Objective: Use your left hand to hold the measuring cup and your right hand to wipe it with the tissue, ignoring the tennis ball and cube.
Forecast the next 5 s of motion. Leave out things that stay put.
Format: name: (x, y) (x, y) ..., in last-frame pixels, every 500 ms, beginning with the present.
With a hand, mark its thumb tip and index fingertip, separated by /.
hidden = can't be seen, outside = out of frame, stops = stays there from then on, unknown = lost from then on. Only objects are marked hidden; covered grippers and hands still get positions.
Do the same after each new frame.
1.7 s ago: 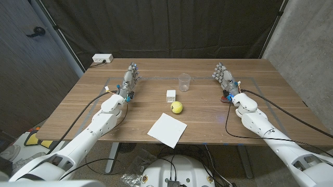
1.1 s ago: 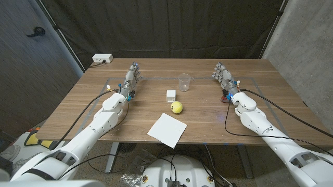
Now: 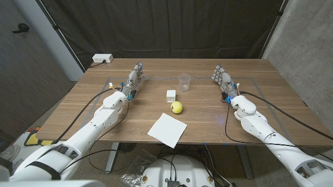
left robot hand: (139, 62)/(142, 64) (142, 62)/(144, 64) (146, 63)/(146, 64) (151, 64)/(149, 62) (158, 64)/(153, 60) (164, 67)/(160, 58) (170, 71)/(167, 58) (174, 76)/(174, 60) (178, 80)/(179, 63) (181, 82)/(182, 66) (181, 83)/(185, 70)

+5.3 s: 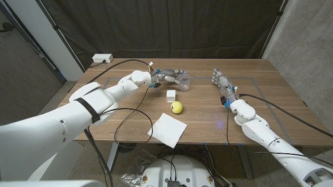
clear plastic measuring cup: (184, 83) (186, 81) (187, 81) (187, 79) (185, 77) (183, 75) (181, 74) stops
left robot hand: (180, 83)/(186, 72) (182, 83)/(188, 73) (187, 82)/(189, 74) (187, 80)/(189, 72) (184, 78)/(186, 70) (182, 75)/(184, 68) (180, 74)/(183, 67) stops
right robot hand: (215, 68)/(214, 71) (215, 68)/(214, 71) (215, 66)/(214, 70) (213, 66)/(213, 69) (203, 68)/(206, 66) (193, 74)/(198, 69) (184, 81)/(190, 73) (175, 88)/(181, 78) (168, 96)/(174, 84) (165, 104)/(170, 92) (165, 112)/(170, 100)

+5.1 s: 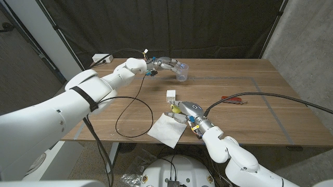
clear plastic measuring cup: (182, 72) (184, 72) (186, 72) (187, 73) (188, 75) (189, 75) stops
white paper tissue: (168, 130) (168, 130) (168, 130) (168, 130) (167, 130) (167, 129) (169, 130) (173, 131) (176, 124) (185, 105) (194, 92)
left robot hand: (181, 73)/(183, 65) (182, 72)/(185, 65) (184, 73)/(187, 65) (185, 74)/(189, 67) (186, 75)/(190, 68) (187, 75)/(190, 68) (187, 74)/(190, 68) stops
right robot hand: (164, 113)/(170, 102) (164, 119)/(170, 109) (165, 125)/(171, 113) (165, 130)/(170, 116) (165, 133)/(169, 118) (167, 134)/(170, 121) (170, 132)/(171, 124) (174, 129)/(175, 125) (179, 122)/(180, 118) (189, 106)/(190, 101) (198, 93)/(198, 89)

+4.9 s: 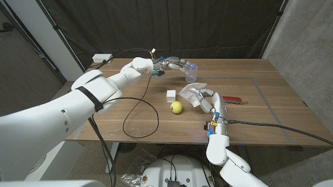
clear plastic measuring cup: (191, 73) (191, 73) (191, 73) (193, 74) (194, 73) (194, 71) (194, 68) (195, 68) (194, 70) (194, 73) (194, 74)
white paper tissue: (193, 94) (199, 85) (200, 80) (202, 76) (200, 74) (199, 75) (200, 82) (201, 83) (203, 81) (202, 75) (199, 69)
left robot hand: (189, 73)/(192, 66) (188, 73)/(193, 66) (189, 74)/(193, 66) (191, 74)/(195, 66) (192, 73)/(196, 65) (191, 71)/(196, 63) (191, 67)/(195, 61) (191, 66)/(196, 61) (191, 69)/(196, 64) (192, 72)/(196, 66) (191, 73)/(195, 66)
right robot hand: (197, 95)/(197, 91) (201, 86)/(202, 83) (201, 80)/(203, 78) (202, 76)/(204, 75) (200, 75)/(202, 73) (199, 76)/(201, 75) (200, 82)/(202, 79) (202, 83)/(203, 81) (203, 81)/(204, 78) (202, 74)/(204, 72) (201, 68)/(203, 66)

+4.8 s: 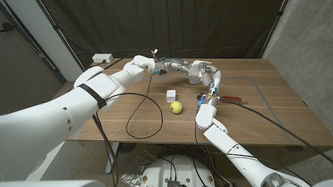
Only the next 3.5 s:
clear plastic measuring cup: (195, 74) (193, 73) (189, 71) (186, 70) (180, 72) (177, 74) (171, 80) (165, 86)
white paper tissue: (199, 70) (199, 67) (202, 67) (204, 70) (202, 74) (201, 79) (202, 82) (202, 84)
left robot hand: (192, 73)/(196, 66) (190, 72)/(194, 65) (187, 71)/(190, 64) (184, 70)/(187, 63) (177, 74)/(181, 65) (175, 74)/(179, 65) (174, 74)/(176, 64) (174, 74)/(173, 62)
right robot hand: (201, 69)/(203, 66) (201, 67)/(203, 64) (205, 68)/(207, 65) (207, 70)/(209, 66) (204, 72)/(207, 69) (204, 77)/(206, 73) (204, 80)/(206, 76) (204, 82)/(206, 78)

